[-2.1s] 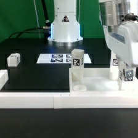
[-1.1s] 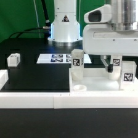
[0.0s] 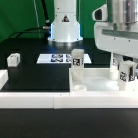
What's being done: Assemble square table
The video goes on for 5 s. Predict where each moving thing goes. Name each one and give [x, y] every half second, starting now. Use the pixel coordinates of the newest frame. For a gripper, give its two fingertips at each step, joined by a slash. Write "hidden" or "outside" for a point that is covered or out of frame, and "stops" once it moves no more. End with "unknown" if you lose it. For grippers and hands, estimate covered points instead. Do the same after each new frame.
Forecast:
white square tabletop: [105, 82] [106, 81] [104, 80] [104, 81] [104, 82] stops
gripper: [124, 71]/[133, 74] [129, 71]/[130, 75] [127, 71]/[126, 75] [129, 68]/[127, 77] [129, 36]/[130, 40] [126, 36]/[128, 39] [127, 36]/[128, 39] [119, 35]/[123, 38] [79, 33]/[91, 33] [76, 34]/[96, 32] [47, 39]/[69, 37]

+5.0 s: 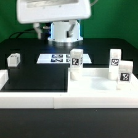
gripper: [47, 39]/[69, 37] [7, 47]/[28, 47] [15, 47]/[36, 47] [15, 47]/[36, 47] [19, 48]/[40, 48] [9, 54]/[28, 52] [0, 60]/[19, 58] [3, 62]/[22, 58] [3, 63]/[21, 61] [4, 62]/[21, 61] [7, 61]/[21, 60]

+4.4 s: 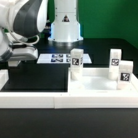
white table leg with tags: [14, 60] [14, 60] [15, 60] [15, 57] [14, 49] [18, 41] [29, 39] [45, 40] [74, 46] [77, 50] [78, 59]
gripper: [4, 62]/[21, 61] [6, 61]/[23, 60] [10, 61]/[18, 60] [10, 61]/[18, 60] [9, 43]/[18, 42] [9, 45]/[18, 44] [29, 35]/[39, 35] [27, 38]/[38, 38] [69, 43]/[82, 43] [76, 45]/[89, 45] [72, 59]/[84, 59]

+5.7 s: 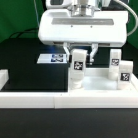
white table leg with tags: [78, 67] [79, 71] [79, 74] [78, 74] [77, 74] [77, 74] [77, 74] [77, 74] [77, 74] [79, 74] [80, 75]
gripper: [73, 63]/[86, 63] [74, 66]/[86, 66] [74, 69]/[86, 70] [68, 69]/[93, 71] [67, 69]/[94, 71] [59, 59]/[87, 60] [63, 63]/[91, 62] [68, 66]/[85, 67] [71, 66]/[83, 67] [75, 67]/[81, 70] [77, 67]/[78, 71]

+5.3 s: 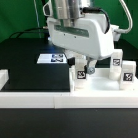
gripper: [73, 66]/[87, 72] [68, 68]/[94, 70] [71, 69]/[89, 69] [73, 68]/[82, 70] [83, 67]/[83, 72] [80, 65]/[89, 75] [77, 67]/[100, 73] [77, 70]/[93, 74] [80, 70]/[89, 74] [82, 72]/[85, 76] [85, 72]/[83, 78]

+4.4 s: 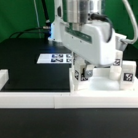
gripper: [81, 72]/[86, 76] [85, 72]/[83, 77] [76, 71]/[89, 76] [69, 72]/[92, 75] [74, 73]/[85, 74] [76, 72]/[81, 75] [81, 73]/[79, 76] [79, 71]/[86, 76] [71, 72]/[90, 75] [68, 73]/[92, 73] [75, 73]/[84, 74]

